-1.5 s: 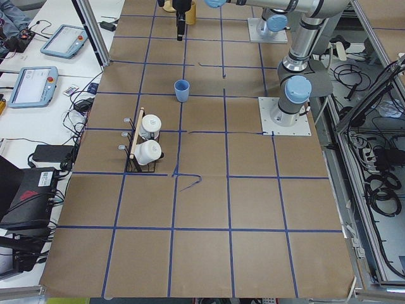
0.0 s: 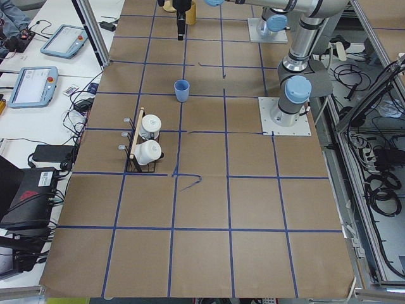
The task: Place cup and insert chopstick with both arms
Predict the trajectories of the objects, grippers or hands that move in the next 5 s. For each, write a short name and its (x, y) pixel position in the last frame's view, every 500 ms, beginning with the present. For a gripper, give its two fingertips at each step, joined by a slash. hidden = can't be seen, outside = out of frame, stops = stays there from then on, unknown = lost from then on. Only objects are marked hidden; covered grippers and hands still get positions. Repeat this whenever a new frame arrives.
light blue cup: (182, 91) (182, 91) (182, 91) (182, 91) (182, 91) (182, 91) (182, 91) (181, 90) (181, 87) (180, 81) (179, 71)
right gripper: (180, 41)/(180, 37) (180, 41)/(181, 38) (180, 41)/(181, 38) (177, 52)/(177, 48) (174, 73)/(174, 69) (173, 96)/(173, 92) (179, 99)/(178, 93) (182, 98)/(181, 93) (182, 93)/(181, 89) (181, 85)/(181, 82) (180, 74)/(180, 71)

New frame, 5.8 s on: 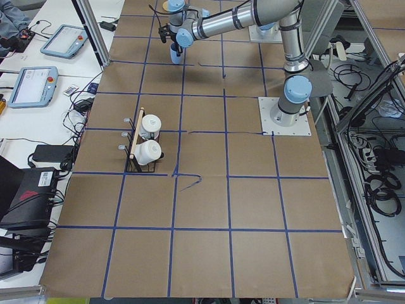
pink chopstick: hidden hidden hidden hidden hidden hidden (173, 33) (174, 41) (175, 49) (176, 54) (176, 54)
right gripper: (178, 56)/(178, 54) (178, 58)/(178, 55) (178, 59)/(178, 56) (174, 53)/(174, 50) (179, 51)/(179, 47) (184, 48)/(185, 44) (188, 46)/(188, 43) stops

